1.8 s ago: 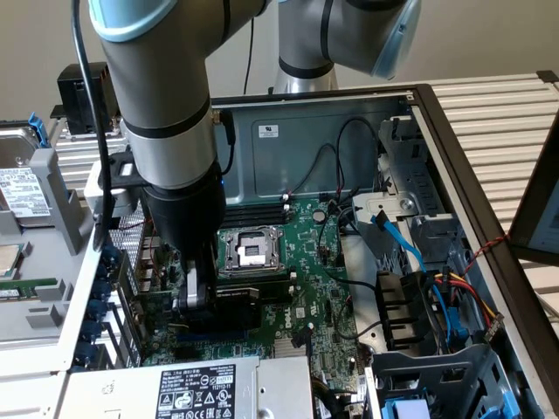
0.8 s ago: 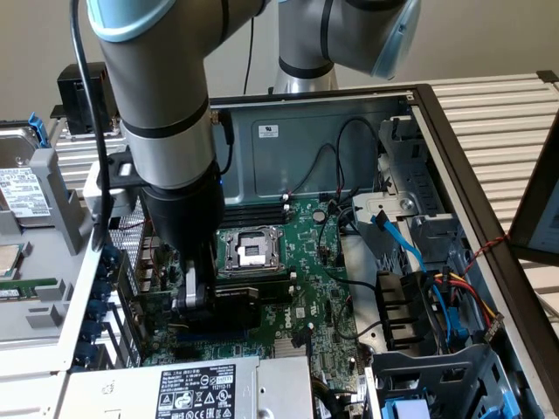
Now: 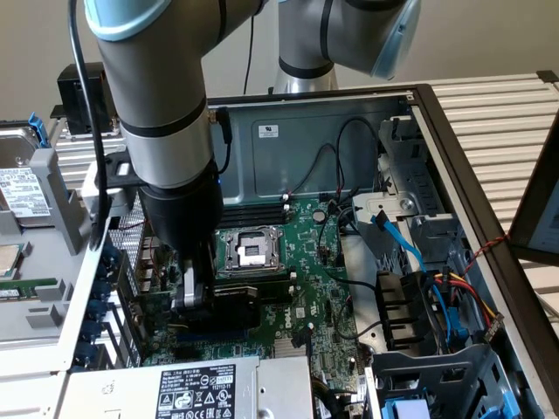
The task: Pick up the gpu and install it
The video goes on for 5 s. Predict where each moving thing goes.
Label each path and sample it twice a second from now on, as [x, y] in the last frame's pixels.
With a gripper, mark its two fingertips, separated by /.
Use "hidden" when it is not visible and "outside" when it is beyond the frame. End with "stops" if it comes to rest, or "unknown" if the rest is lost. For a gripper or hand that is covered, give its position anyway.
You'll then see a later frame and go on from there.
black two-finger gripper: [205, 330]/[211, 281] [205, 330]/[210, 281] [204, 330]/[209, 281] [203, 330]/[209, 281] [203, 330]/[208, 281] [202, 330]/[207, 281] [201, 330]/[207, 281] [200, 330]/[206, 281] [200, 329]/[205, 280] [199, 327]/[205, 278] [199, 321]/[204, 271]

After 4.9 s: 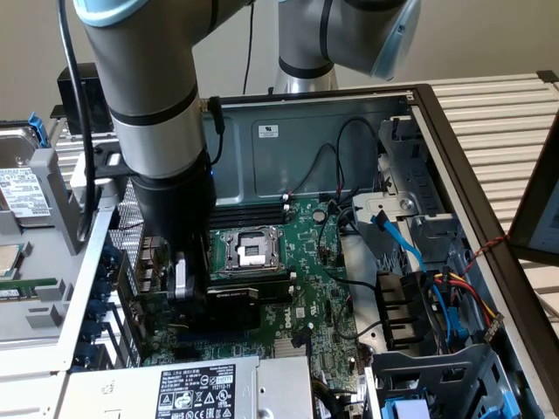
black two-finger gripper: [199, 323]/[204, 273] [198, 312]/[204, 262] [197, 304]/[204, 254] [197, 298]/[204, 247] [197, 298]/[204, 248] [197, 293]/[202, 259] [197, 286]/[198, 278] [197, 285]/[198, 280] [197, 285]/[197, 281] stops

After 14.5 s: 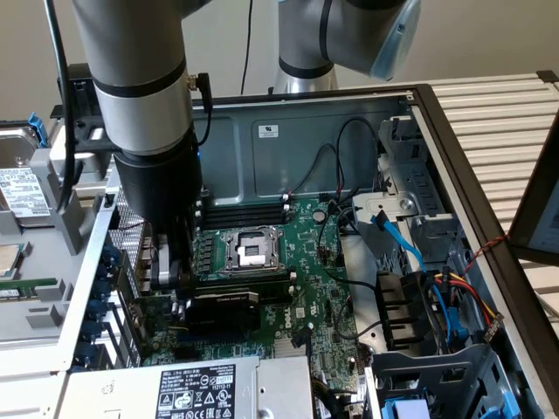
black two-finger gripper: [185, 299]/[185, 295] [186, 296]/[186, 293] [188, 294]/[188, 290] [189, 292]/[189, 288] [190, 289]/[190, 286] [194, 288]/[194, 285] [198, 288]/[198, 284] [200, 288]/[200, 284] [199, 289]/[199, 286] stops

